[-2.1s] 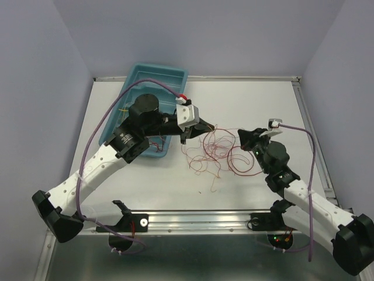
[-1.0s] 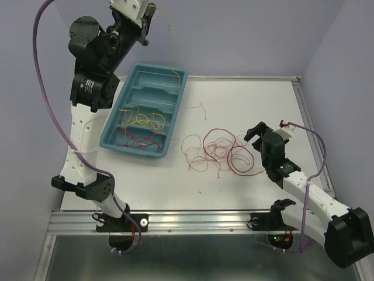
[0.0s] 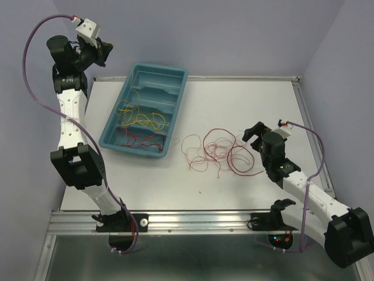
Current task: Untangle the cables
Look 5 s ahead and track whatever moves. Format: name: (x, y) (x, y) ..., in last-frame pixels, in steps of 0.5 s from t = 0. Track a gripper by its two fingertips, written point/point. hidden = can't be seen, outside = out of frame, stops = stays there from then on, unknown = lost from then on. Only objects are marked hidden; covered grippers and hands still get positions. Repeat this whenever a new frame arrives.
thin yellow cable: (128, 88) (136, 97) (140, 104) (140, 116) (137, 97) (144, 105) (147, 114) (148, 118) stops
robot's left gripper: (113, 45)/(113, 45) (136, 63)/(136, 63) (140, 78)/(140, 78) (135, 99)/(135, 99) (129, 51)/(129, 51) (133, 86)/(133, 86) (136, 97)/(136, 97) (143, 113)/(143, 113) (141, 119)/(142, 120) (139, 103)/(144, 112) (161, 95)/(166, 108)
robot's right gripper: (247, 130)/(263, 139) (247, 129)/(262, 139) (246, 129)/(261, 138) (245, 129)/(261, 138) (245, 129)/(260, 138) (245, 129)/(260, 138) (244, 129)/(260, 138) (244, 129)/(259, 138) (241, 131)/(256, 138) (229, 137)/(243, 142) (224, 142)/(235, 145)

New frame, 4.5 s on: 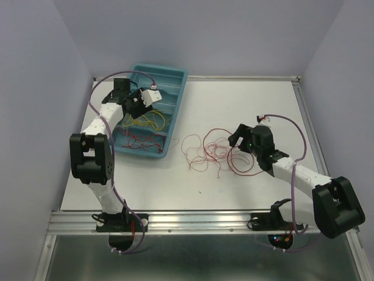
thin pink cable: (210, 150) (210, 150) (210, 150) (210, 150) (209, 150) (208, 142) (206, 131) (203, 121) (196, 113) (202, 116) (200, 115)
robot's left gripper: (139, 104)/(144, 113) (157, 95)/(162, 108) (216, 114)/(219, 127) (222, 125)/(226, 137) (218, 134)/(222, 142) (220, 140)/(220, 140) (223, 118)/(223, 118) (212, 52)/(212, 52) (198, 17)/(198, 17) (221, 42)/(221, 42) (214, 28)/(214, 28)
robot's right gripper: (230, 137)/(244, 142) (224, 142)/(236, 145) (228, 136)/(228, 136) (232, 135)/(233, 135) (241, 133)/(242, 133) (241, 132)/(242, 132) (237, 132)/(242, 134) (227, 133)/(239, 133) (218, 140)/(228, 133) (209, 150)/(217, 141) (201, 146)/(208, 141)

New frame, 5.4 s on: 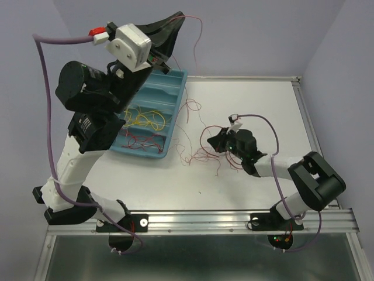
thin pink cable: (191, 111) (190, 91) (186, 126) (183, 127) (181, 129) (179, 131) (178, 136) (179, 140) stops
thin red cable: (213, 156) (221, 152) stops
robot's left gripper: (183, 12)/(183, 12) outside outside outside (177, 20)/(177, 20) (157, 4)/(157, 4) (126, 19)/(126, 19) (138, 49)/(138, 49) (153, 71)/(153, 71) (157, 103)/(157, 103) (153, 87)/(157, 98)
robot's right gripper: (208, 138)/(208, 138) (257, 142)/(257, 142) (252, 140)/(252, 140) (243, 140)/(246, 142) (229, 132)/(240, 135) (229, 132)/(239, 135) (229, 132)/(238, 135) (228, 132)/(238, 135) (228, 133)/(238, 136) stops

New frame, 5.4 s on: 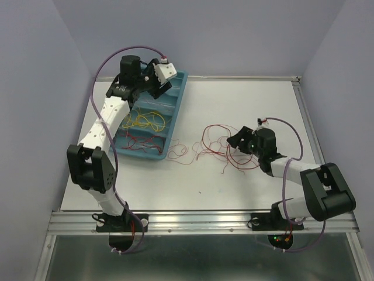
thin pink cable: (180, 140) (180, 140) (180, 140) (180, 140) (180, 140) (180, 140) (181, 137) (182, 125) (177, 103) (164, 85) (158, 95)
robot's left gripper: (162, 74)/(169, 88) (187, 110)/(196, 120) (189, 109)/(197, 120) (194, 115)/(201, 127) (208, 129)/(213, 143) (200, 120)/(207, 131) (204, 125)/(204, 125) (204, 78)/(204, 78) (171, 6)/(171, 6) outside (126, 25)/(126, 25)
robot's right gripper: (226, 139)/(235, 143) (230, 139)/(239, 143) (235, 139)/(240, 141) (228, 129)/(228, 129) (221, 136)/(221, 136) (217, 141)/(217, 141) (220, 139)/(220, 139) (222, 135)/(231, 130) (221, 135)/(231, 131) (219, 137)/(229, 133) (219, 137)/(229, 134)

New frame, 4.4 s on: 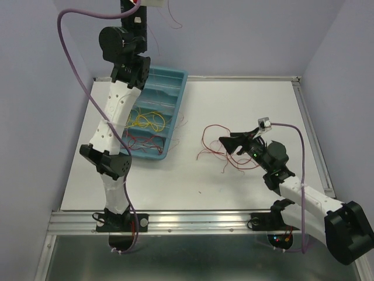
thin pink cable: (166, 82) (158, 94) (158, 98) (158, 103) (158, 105) (159, 107) (159, 107) (157, 105) stops
robot's left gripper: outside (125, 11)/(125, 11) (136, 55)/(136, 55) (137, 78)/(137, 78) (141, 91)/(141, 91) (139, 84)/(143, 95) (155, 88)/(157, 104) (188, 120)/(185, 133) (190, 118)/(186, 129) (183, 115)/(180, 125) (179, 120)/(179, 120)

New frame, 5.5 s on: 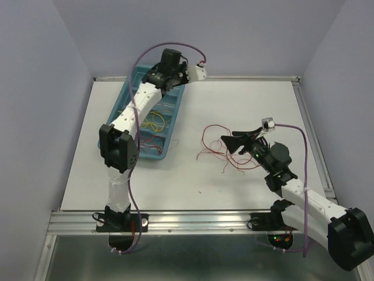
thick red cable: (229, 149) (229, 149) (229, 149) (229, 149) (229, 149) (229, 149) (215, 149) (210, 139) (207, 140) (203, 145) (200, 148)
thin red cable: (221, 153) (221, 153) (221, 153) (221, 153) (221, 153) (221, 153) (213, 157) (208, 166) (207, 169) (206, 171) (206, 172)
robot's left gripper: (179, 77)/(179, 77) (148, 79)/(148, 79) (153, 101)/(153, 101) (154, 102)/(156, 106) (148, 70)/(159, 84) (172, 103)/(184, 114) (179, 112)/(191, 125) (188, 121)/(197, 135) (192, 124)/(200, 139) (193, 124)/(199, 139) (199, 134)/(199, 134)
robot's right gripper: (222, 135)/(232, 131) (221, 136)/(231, 132) (221, 136)/(231, 133) (220, 137)/(230, 134) (220, 133)/(234, 136) (224, 142)/(234, 143) (214, 146)/(214, 146) (206, 139)/(206, 139) (205, 139)/(205, 139) (201, 143)/(201, 143) (200, 143)/(200, 143)

